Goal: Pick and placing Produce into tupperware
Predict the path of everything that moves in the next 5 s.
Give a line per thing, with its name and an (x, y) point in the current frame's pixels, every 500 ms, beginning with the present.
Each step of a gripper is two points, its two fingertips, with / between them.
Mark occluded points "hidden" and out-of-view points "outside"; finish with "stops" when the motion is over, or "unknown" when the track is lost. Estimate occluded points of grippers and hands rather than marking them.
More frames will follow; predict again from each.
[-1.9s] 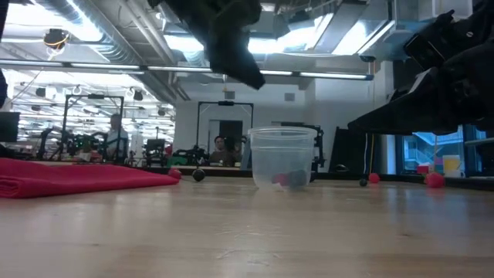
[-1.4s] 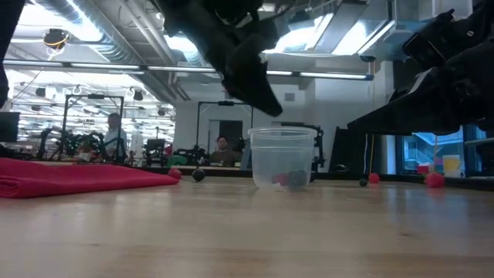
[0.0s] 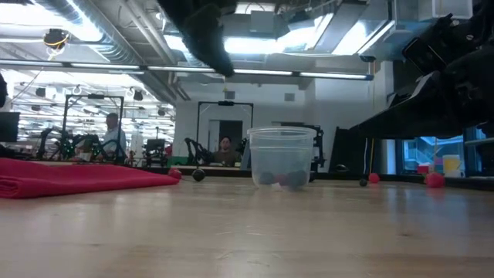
robot's left gripper: (229, 76)/(232, 74) (196, 120)/(198, 119) (193, 147)/(194, 145) (184, 161)/(185, 161) (181, 174)/(181, 176) (177, 184)/(177, 187) (177, 185)/(177, 187) (180, 183)/(180, 184) (189, 168)/(189, 168) (240, 115)/(239, 113) (271, 91)/(271, 89)

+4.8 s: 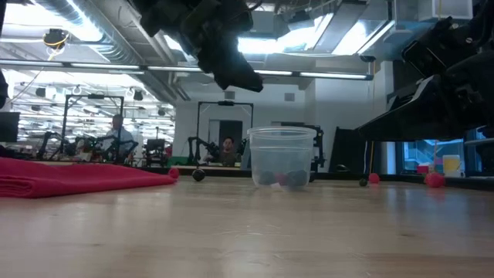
red berry: hidden (282, 106) (280, 115) (278, 124) (271, 157) (267, 172) stops
robot's left gripper: (260, 88)/(259, 85) (284, 111)/(285, 110) (282, 132)/(282, 131) (281, 132)/(282, 131) (281, 133)/(282, 131) (236, 121)/(236, 120) (207, 132)/(213, 131) (205, 133)/(213, 131) (199, 159)/(207, 159) (196, 173)/(204, 174) (194, 178)/(202, 179)

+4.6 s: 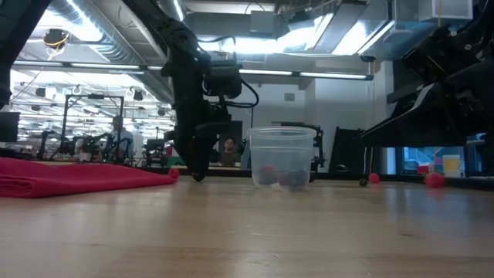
black berry: (198, 175) (195, 173) (191, 171) (187, 168) (217, 139) (246, 110) (276, 90) (277, 127) (272, 137) (279, 153) (286, 170)
robot's left gripper: (195, 175)/(203, 176) (194, 181)/(202, 183) (193, 185)/(199, 187) (187, 174)/(191, 176) (224, 123)/(227, 119) (260, 95)/(262, 87) (278, 94)/(281, 87) (277, 129)/(280, 125) (272, 143)/(275, 139) (269, 137)/(272, 132) (247, 74)/(251, 68)

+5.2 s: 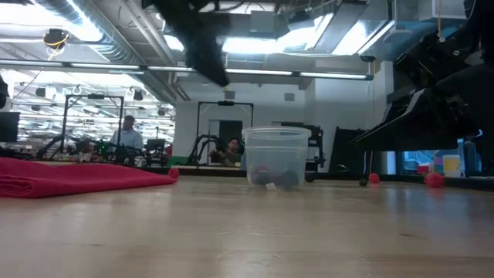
red berry: (174, 173) (174, 173) (174, 173) (174, 173) (174, 173) (174, 173) (173, 173) (177, 170) (204, 148) (245, 114) (262, 124)
robot's left gripper: (224, 85)/(227, 83) (176, 141)/(182, 142) (174, 145)/(184, 145) (173, 152)/(186, 152) (170, 173)/(183, 175) (171, 174)/(181, 176) (172, 174)/(179, 175) (174, 173)/(179, 174) (198, 154)/(202, 153) (252, 105)/(254, 100) (267, 126)/(269, 123)

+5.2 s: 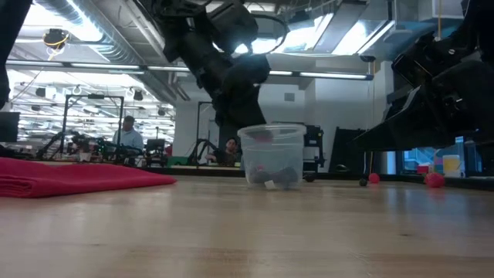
red berry: (263, 137) (266, 149) (269, 161) (272, 173) stops
small dark berry: (363, 182) (363, 182) (363, 182) (363, 182) (363, 182) (363, 182) (363, 182) (363, 182) (362, 182) (359, 182) (352, 174)
robot's left gripper: (265, 138)/(268, 136) (267, 137)/(270, 133) (267, 128)/(270, 123) (247, 55)/(249, 49) (204, 77)/(205, 71) (201, 86)/(201, 80) (177, 91)/(176, 85) (166, 84)/(165, 78) (159, 72)/(159, 66) (150, 60)/(150, 55) (145, 55)/(144, 49)
robot's right gripper: (356, 145)/(348, 148) (356, 146)/(349, 149) (351, 126)/(343, 133) (330, 57)/(334, 73) (360, 105)/(374, 110) (358, 144)/(375, 146) (354, 174)/(370, 172) (353, 186)/(369, 184) (354, 189)/(366, 188) (358, 190)/(364, 189) (359, 189)/(361, 188)

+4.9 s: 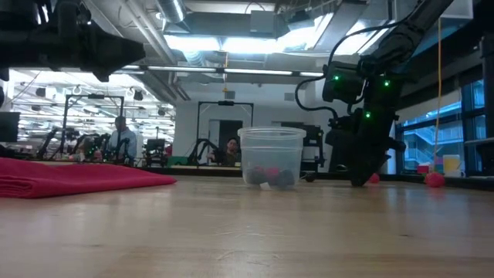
small dark berry: (357, 182) (332, 142) (278, 92) (270, 118) (268, 150) (274, 181) stops
robot's left gripper: (145, 54)/(144, 48) (145, 58)/(144, 52) (145, 66)/(144, 61) (144, 77)/(143, 73) (144, 78)/(143, 73) (144, 78)/(143, 74) (144, 79)/(143, 75) (144, 81)/(142, 77) stops
robot's right gripper: (360, 189)/(362, 189) (328, 146)/(330, 146) (276, 94)/(278, 95) (263, 137)/(265, 138) (262, 138)/(266, 140) (264, 129)/(272, 133) (279, 67)/(287, 72) (302, 128)/(311, 129) (307, 172)/(316, 170) (301, 177)/(309, 175) (301, 184)/(308, 183)

